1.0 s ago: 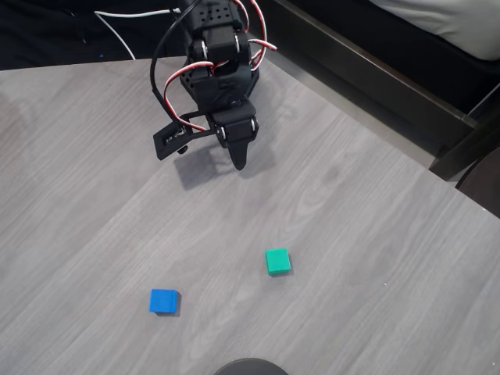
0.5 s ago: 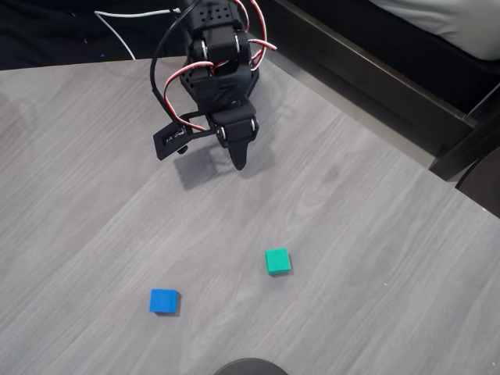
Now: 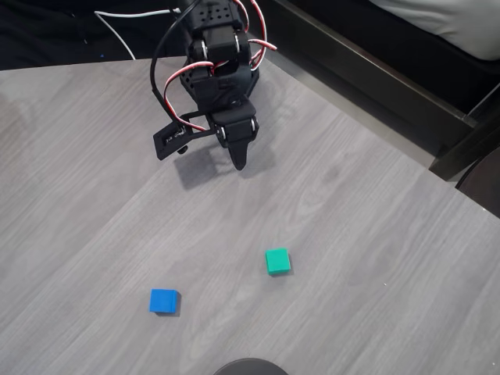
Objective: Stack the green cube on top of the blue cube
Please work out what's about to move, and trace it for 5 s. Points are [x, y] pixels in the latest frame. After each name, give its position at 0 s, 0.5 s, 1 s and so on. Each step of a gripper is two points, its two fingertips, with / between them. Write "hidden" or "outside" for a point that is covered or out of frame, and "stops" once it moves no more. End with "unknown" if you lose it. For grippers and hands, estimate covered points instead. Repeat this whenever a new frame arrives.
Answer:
green cube: [277, 262] [277, 262] [277, 262] [277, 262] [277, 262] hidden hidden hidden [191, 280] [169, 287] [153, 295]
gripper: [237, 166]/[237, 166] [237, 166]/[237, 166] [248, 170]/[248, 170] [293, 229]/[303, 268] [293, 248]/[300, 292] [278, 229]/[282, 271] [277, 236]/[281, 277] [274, 244]/[275, 257] [234, 263]/[232, 278] [160, 274]/[156, 289] [157, 284]/[152, 298]

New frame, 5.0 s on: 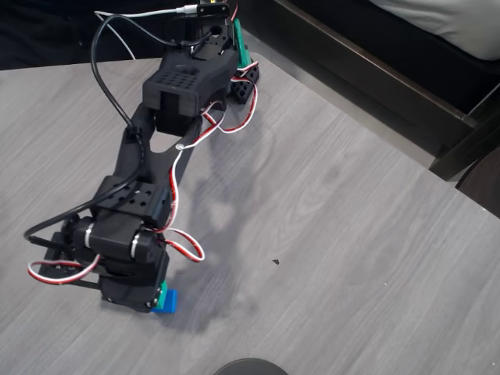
green cube: [153, 295] [156, 296] [162, 298] stops
gripper: [157, 284]/[152, 298] [158, 286]/[154, 300] [166, 287]/[162, 301] [166, 287]/[161, 306] [165, 286]/[155, 326] [154, 276]/[139, 322] [229, 160]/[234, 190] [235, 157]/[236, 160] [237, 167]/[237, 167] stops

